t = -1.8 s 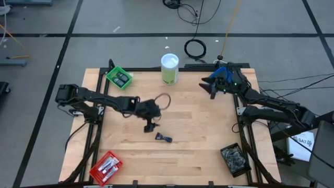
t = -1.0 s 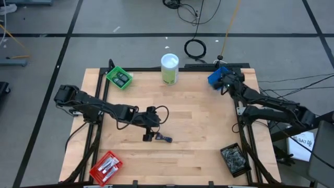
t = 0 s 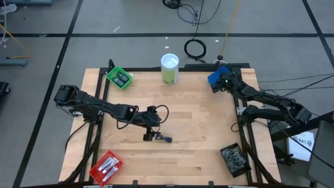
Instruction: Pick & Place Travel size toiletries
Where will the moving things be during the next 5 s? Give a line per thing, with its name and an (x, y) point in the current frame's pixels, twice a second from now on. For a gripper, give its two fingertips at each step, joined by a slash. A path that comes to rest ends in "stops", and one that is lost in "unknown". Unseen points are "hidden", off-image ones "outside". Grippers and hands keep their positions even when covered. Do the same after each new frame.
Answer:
robot's left gripper: (162, 120)/(161, 132) (162, 119)/(161, 131) (162, 119)/(161, 131) (162, 119)/(161, 131) (162, 118)/(161, 129) (162, 117)/(162, 129) (162, 117)/(162, 129) (163, 117)/(162, 129) (162, 117)/(162, 129) (162, 125)/(160, 136) (163, 129)/(161, 140)
robot's right gripper: (217, 79)/(221, 77) (223, 75)/(228, 74) (211, 82)/(215, 80) (214, 74)/(217, 73) (226, 75)/(226, 75) (218, 79)/(218, 79) (226, 68)/(226, 68) (217, 74)/(217, 74) (206, 73)/(206, 73) (190, 86)/(190, 83) (189, 110)/(187, 99)

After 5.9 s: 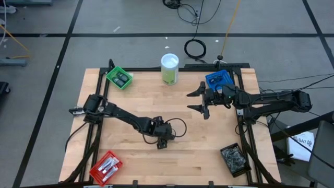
dark blue toiletry tube: (166, 137) (165, 125) (160, 116) (153, 109) (159, 106) (168, 106) (171, 107) (171, 107) (171, 106) (173, 104) (185, 90)
robot's left gripper: (164, 128)/(166, 138) (163, 123)/(163, 125) (159, 117)/(159, 117) (157, 109)/(157, 110) (159, 105)/(159, 105) (171, 107)/(171, 107) (172, 108)/(172, 109) (172, 108)/(172, 109) (173, 106)/(172, 108) (173, 104)/(172, 110) (158, 94)/(160, 104)
robot's right gripper: (188, 104)/(187, 95) (191, 102)/(191, 92) (193, 100)/(193, 90) (189, 104)/(189, 96) (192, 104)/(192, 96) (184, 108)/(184, 98) (171, 108)/(171, 98) (170, 109)/(170, 101) (170, 108)/(170, 105) (171, 105)/(171, 103) (180, 90)/(180, 88)

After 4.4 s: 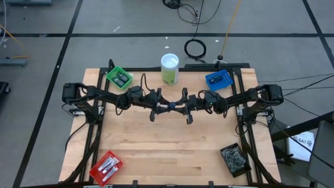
dark blue toiletry tube: (172, 106) (178, 95) (208, 78) (215, 79) (216, 80) (216, 80) (216, 80) (216, 80) (216, 80) (215, 80) (213, 80)
robot's left gripper: (173, 105)/(172, 109) (164, 97)/(163, 108) (146, 90)/(150, 100) stops
robot's right gripper: (171, 107)/(170, 104) (176, 95)/(176, 92) (206, 76)/(208, 74) (215, 76)/(218, 75) (217, 76)/(221, 75) (211, 73)/(216, 72) (209, 80)/(213, 79) (216, 80)/(216, 80) (225, 76)/(225, 76) (234, 76)/(234, 76) (232, 79)/(232, 79)

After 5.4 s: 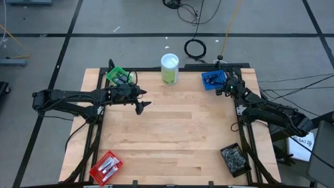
robot's left gripper: (147, 92)/(152, 102) (148, 93)/(152, 103) (143, 99)/(143, 111) (132, 104)/(131, 117) (131, 103)/(131, 115) (133, 107)/(132, 119) stops
robot's right gripper: (225, 81)/(225, 81) (223, 76)/(223, 76) (208, 82)/(208, 82) (216, 90)/(216, 90) (225, 99)/(225, 99) (218, 112)/(218, 112) (210, 113)/(210, 113) stops

